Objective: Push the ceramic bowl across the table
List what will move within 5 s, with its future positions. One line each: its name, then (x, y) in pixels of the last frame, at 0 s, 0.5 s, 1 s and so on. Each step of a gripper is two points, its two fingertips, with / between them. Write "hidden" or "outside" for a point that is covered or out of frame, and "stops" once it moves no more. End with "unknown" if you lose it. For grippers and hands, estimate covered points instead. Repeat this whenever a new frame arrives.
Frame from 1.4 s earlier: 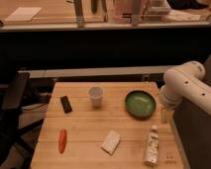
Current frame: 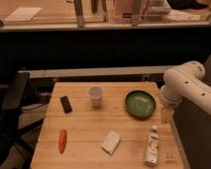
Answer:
robot's right gripper: (164, 122)/(158, 98) (163, 121)/(157, 97) (161, 118)/(155, 95) (159, 115)/(153, 93) (157, 115)/(152, 93) (156, 115)/(152, 94) (154, 114)/(151, 96) (153, 112)/(151, 98) (151, 107)/(150, 103) (147, 107)/(147, 105) (143, 108)/(143, 106)

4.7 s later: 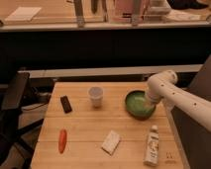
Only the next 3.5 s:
green ceramic bowl: (140, 104) (140, 104) (140, 105) (140, 106) (136, 110) (131, 114) (124, 115) (120, 116)
robot's right gripper: (146, 108)/(146, 106) (143, 109)/(142, 107) (140, 111)/(140, 109) (137, 114)/(136, 112) (127, 117)/(127, 115) (119, 119)/(118, 117) (112, 121)/(111, 119) (108, 122)/(107, 120)

